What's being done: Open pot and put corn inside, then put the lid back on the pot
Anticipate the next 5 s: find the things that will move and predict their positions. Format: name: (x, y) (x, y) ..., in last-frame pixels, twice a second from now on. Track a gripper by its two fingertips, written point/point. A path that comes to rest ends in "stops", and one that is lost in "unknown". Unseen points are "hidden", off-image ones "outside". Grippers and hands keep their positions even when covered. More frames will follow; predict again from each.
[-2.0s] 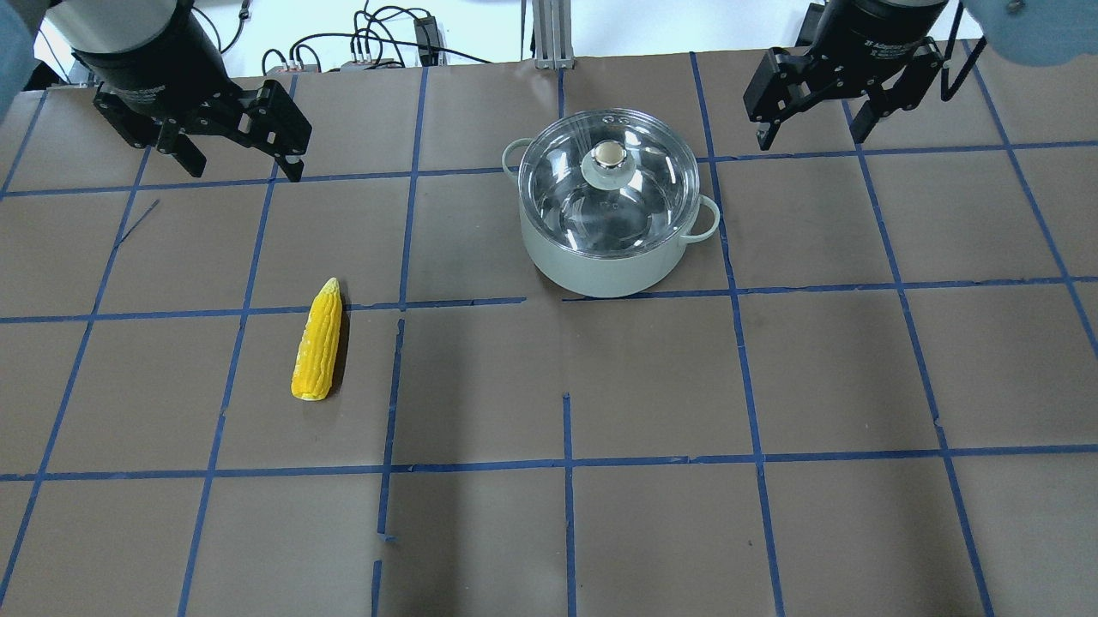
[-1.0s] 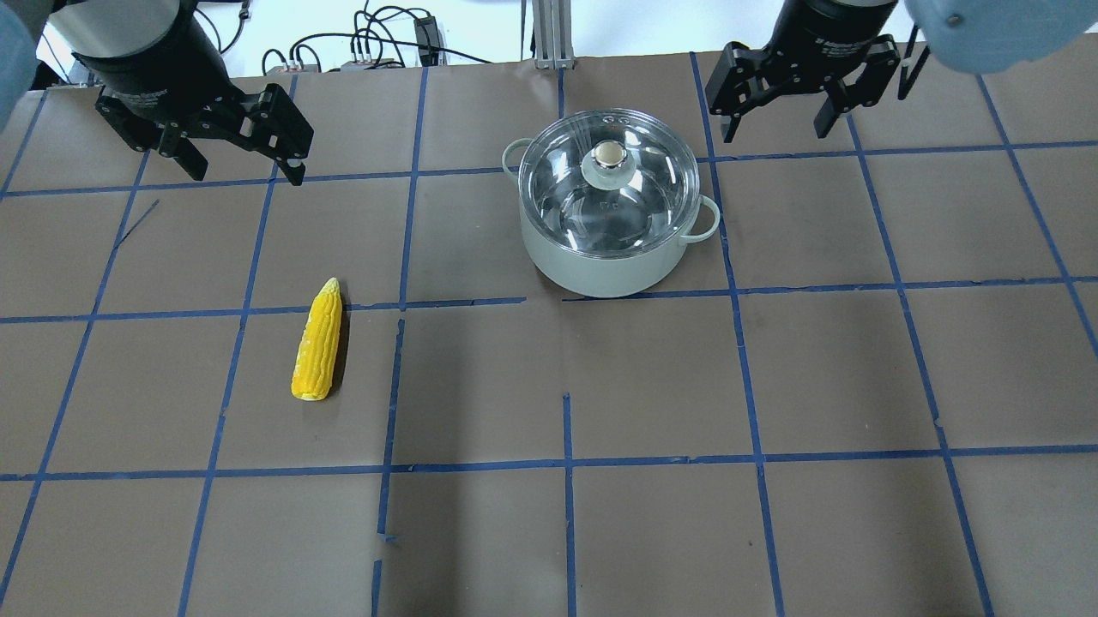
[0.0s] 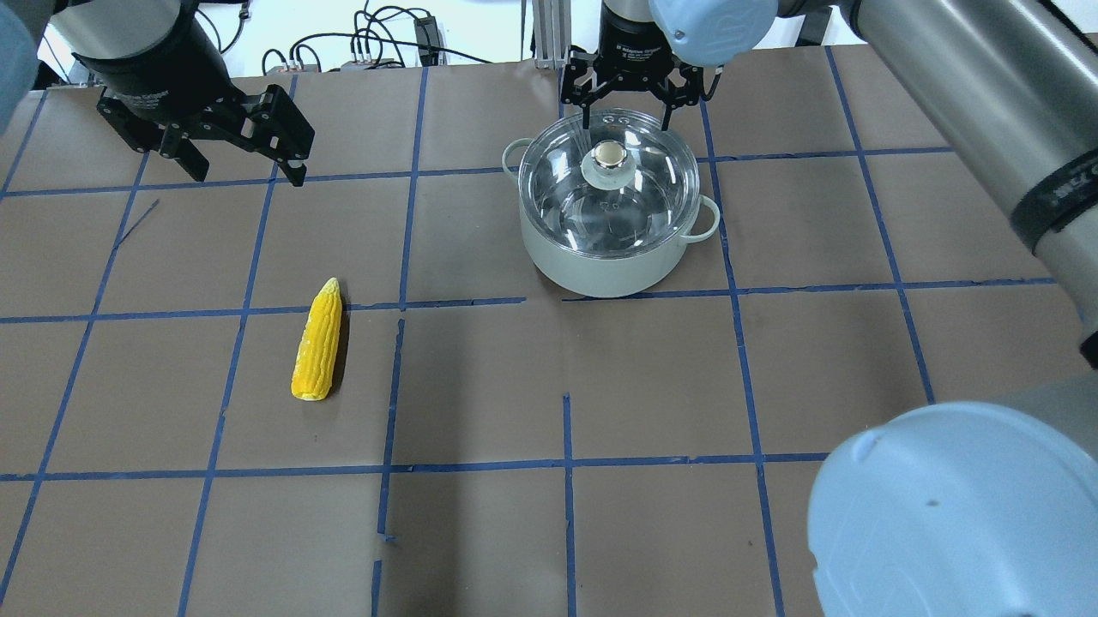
glass pot lid: (609, 182) (609, 182) (609, 182) (609, 182) (609, 181) (611, 180) (617, 171) (673, 139) (748, 145) (780, 162) (803, 179)
robot's left gripper: (207, 173)/(298, 178) (207, 173)/(297, 178) (207, 174)/(297, 178) (207, 174)/(298, 178) (207, 174)/(298, 179) (207, 174)/(298, 179) (230, 183)/(315, 187) (266, 238)/(338, 241) (263, 307)/(326, 308) (290, 348)/(348, 350) (299, 355)/(342, 357)
robot's right gripper: (590, 125)/(661, 128) (585, 137)/(653, 141) (580, 144)/(646, 148) (580, 153)/(640, 156) (588, 162)/(631, 164) (593, 161)/(628, 163) (596, 153)/(634, 154) (648, 108)/(692, 110) (729, 108)/(779, 108) (786, 170)/(835, 172) (802, 173)/(852, 175)

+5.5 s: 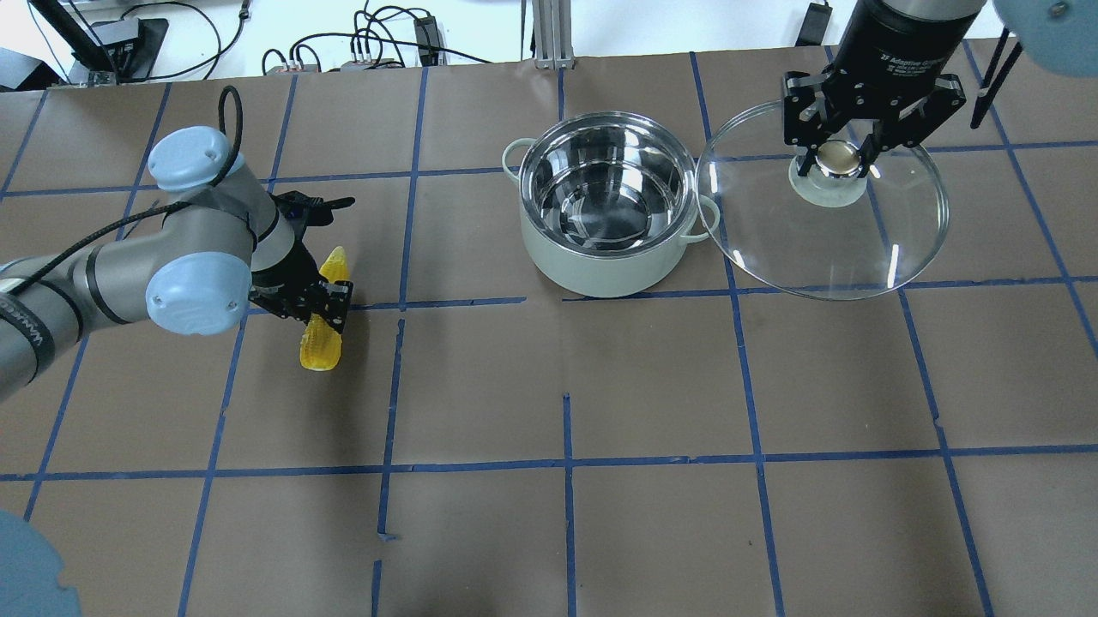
glass pot lid: (823, 195) (823, 195) (823, 194) (817, 188) (798, 174) (822, 150) (882, 115) (852, 110) (843, 109) (828, 113) (799, 119)
yellow corn cob: (326, 312) (405, 230) (519, 173) (584, 173) (590, 192) (594, 205) stops
robot's left gripper: (315, 328)/(339, 329) (395, 247)/(414, 245) (509, 178)/(526, 174) (579, 179)/(596, 177) (571, 193)/(604, 190) (531, 162)/(597, 154) (387, 127)/(463, 116) (231, 174)/(322, 166) (238, 191)/(329, 186) (239, 160)/(330, 157) (214, 166)/(306, 167)
robot's right gripper: (802, 172)/(852, 174) (802, 171)/(852, 173) (803, 169)/(853, 171) (800, 162)/(850, 164) (774, 152)/(819, 154) (793, 133)/(840, 135) (865, 86)/(925, 88) (831, 73)/(887, 77) (821, 74)/(877, 76) (827, 79)/(882, 80) (821, 94)/(877, 96)

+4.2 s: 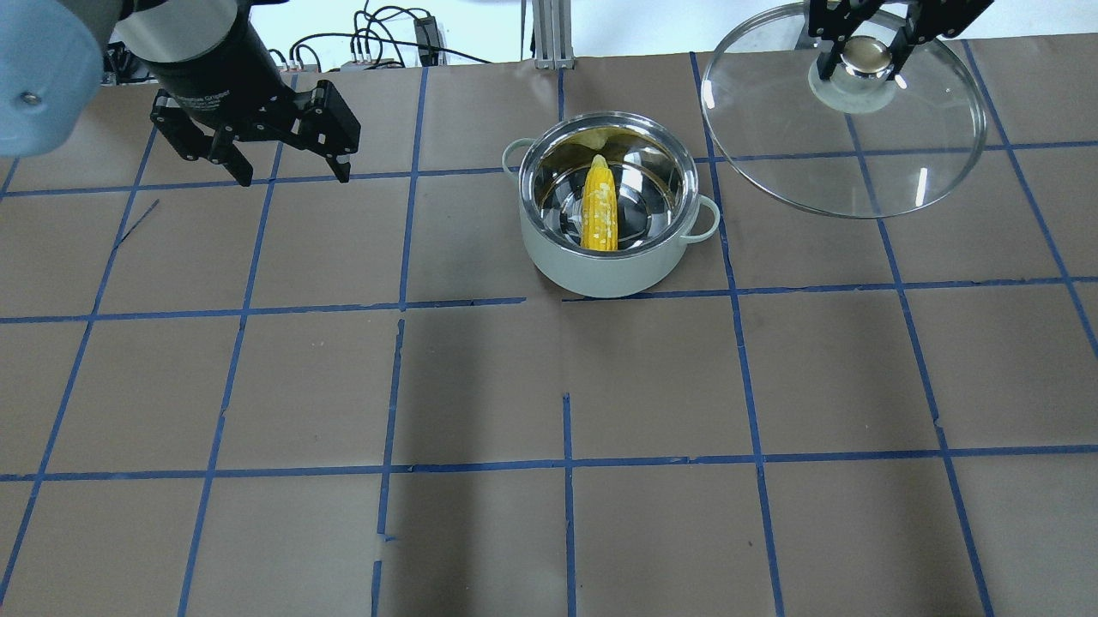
glass pot lid: (844, 110) (815, 116) (786, 122) (757, 129) (655, 143) (625, 157) (617, 170) stops
robot's left gripper: (251, 177)/(341, 174) (217, 159)/(309, 157) (215, 169)/(307, 170) (215, 172)/(307, 172) (219, 183)/(310, 182) (219, 193)/(311, 192) stops
robot's right gripper: (824, 76)/(880, 77) (825, 82)/(881, 83) (807, 96)/(859, 98) (733, 99)/(781, 99) (629, 116)/(672, 115) (608, 130)/(647, 130) (601, 146)/(638, 145) (599, 154)/(636, 154) (598, 155)/(634, 155) (597, 154)/(634, 153) (588, 147)/(642, 146)

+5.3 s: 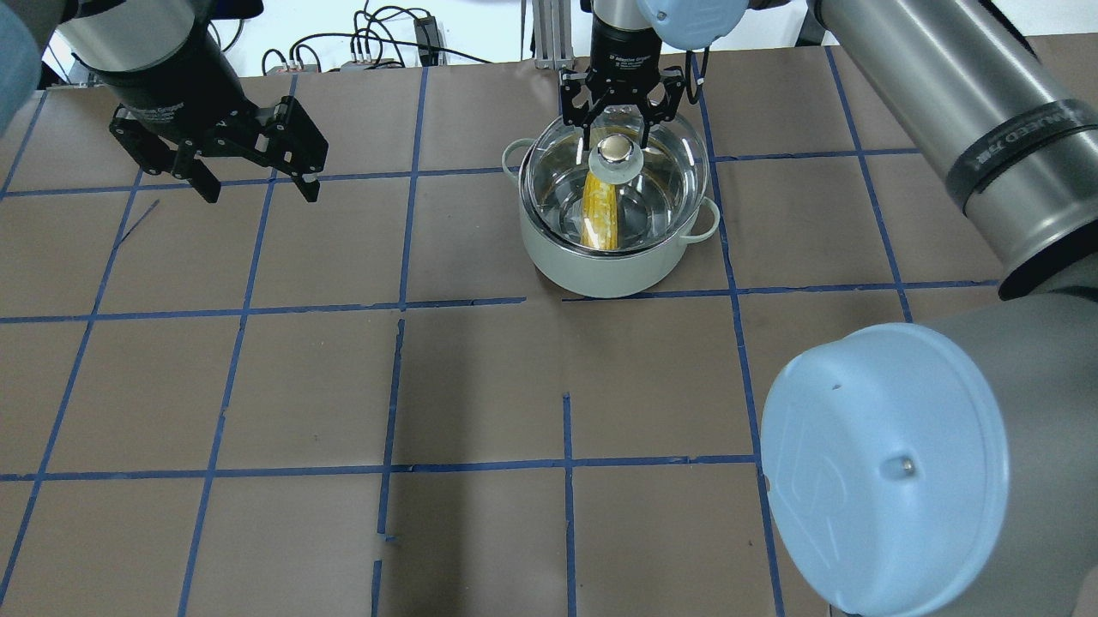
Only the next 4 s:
robot's right gripper: (588, 146)/(641, 146) (593, 150)/(636, 150) (597, 153)/(633, 153) (594, 154)/(631, 154) (591, 152)/(628, 153) (589, 146)/(636, 147) (633, 99)/(691, 100) (752, 45)/(833, 44) (770, 107)/(855, 106)

